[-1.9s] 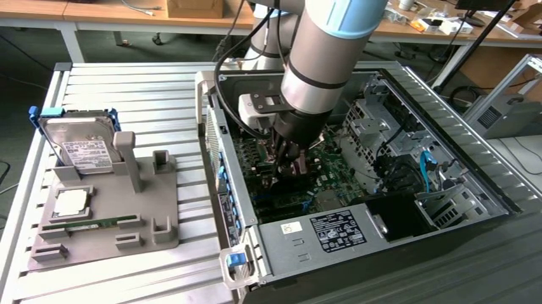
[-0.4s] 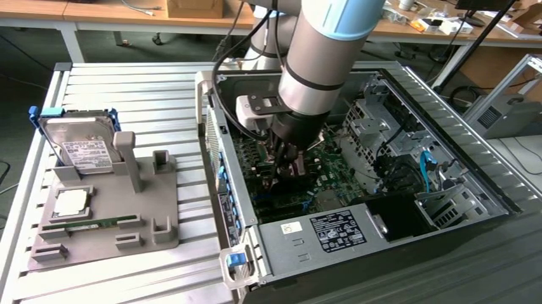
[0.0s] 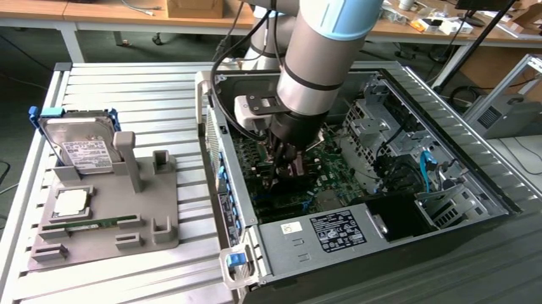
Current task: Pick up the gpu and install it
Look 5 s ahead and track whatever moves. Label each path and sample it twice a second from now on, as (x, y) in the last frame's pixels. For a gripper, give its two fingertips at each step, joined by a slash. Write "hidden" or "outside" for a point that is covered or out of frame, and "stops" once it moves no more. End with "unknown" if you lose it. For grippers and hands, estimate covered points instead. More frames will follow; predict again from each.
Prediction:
small dark graphics card: (286, 171) (285, 171) (284, 171) (283, 171) (285, 163) (289, 153) (292, 144) (292, 144) (295, 143) (302, 142) (311, 141)
gripper: (272, 177)/(272, 177) (271, 177)/(271, 177) (270, 178)/(270, 178) (270, 176)/(270, 176) (272, 169)/(272, 170) (274, 161)/(274, 161) (276, 155)/(276, 155) (276, 155)/(276, 155) (278, 154)/(278, 155) (284, 154)/(284, 154) (292, 153)/(292, 153)

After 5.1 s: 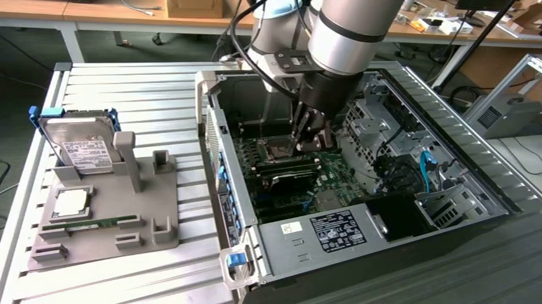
small dark graphics card: (313, 141) (314, 141) (316, 141) (318, 141) (320, 140) (322, 140) (327, 139) (333, 139) (334, 139) (332, 140) (329, 141)
gripper: (293, 153)/(293, 153) (296, 152)/(296, 153) (296, 152)/(296, 153) (296, 152)/(296, 153) (298, 152)/(298, 152) (302, 152)/(302, 152) (309, 151)/(309, 151) (314, 150)/(314, 150) (315, 150)/(315, 150) (314, 152)/(314, 152) (311, 153)/(311, 153)

